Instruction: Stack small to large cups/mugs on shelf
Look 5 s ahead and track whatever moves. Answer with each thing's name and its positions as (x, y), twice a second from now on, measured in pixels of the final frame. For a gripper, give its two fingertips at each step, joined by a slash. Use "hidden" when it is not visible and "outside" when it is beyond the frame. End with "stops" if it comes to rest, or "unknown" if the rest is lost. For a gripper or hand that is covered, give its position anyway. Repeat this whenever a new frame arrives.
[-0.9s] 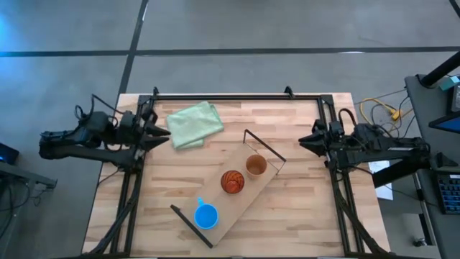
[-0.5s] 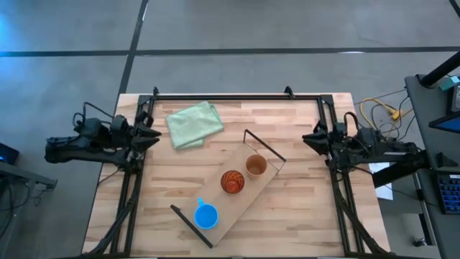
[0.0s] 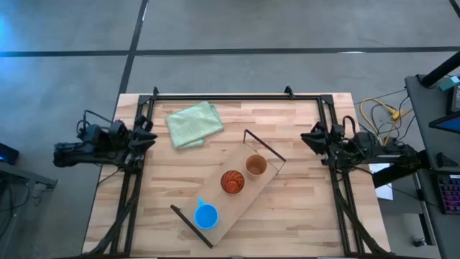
robot's left gripper: (161, 137)/(160, 141) (164, 140)/(163, 144) (168, 144)/(167, 147) (174, 147)/(172, 151) (180, 154)/(180, 157) (182, 157)/(182, 160) stops
robot's right gripper: (302, 137)/(301, 135) (303, 135)/(303, 133) (303, 134)/(303, 132) (302, 135)/(302, 133) (295, 140)/(295, 138) (291, 145)/(291, 143) stops

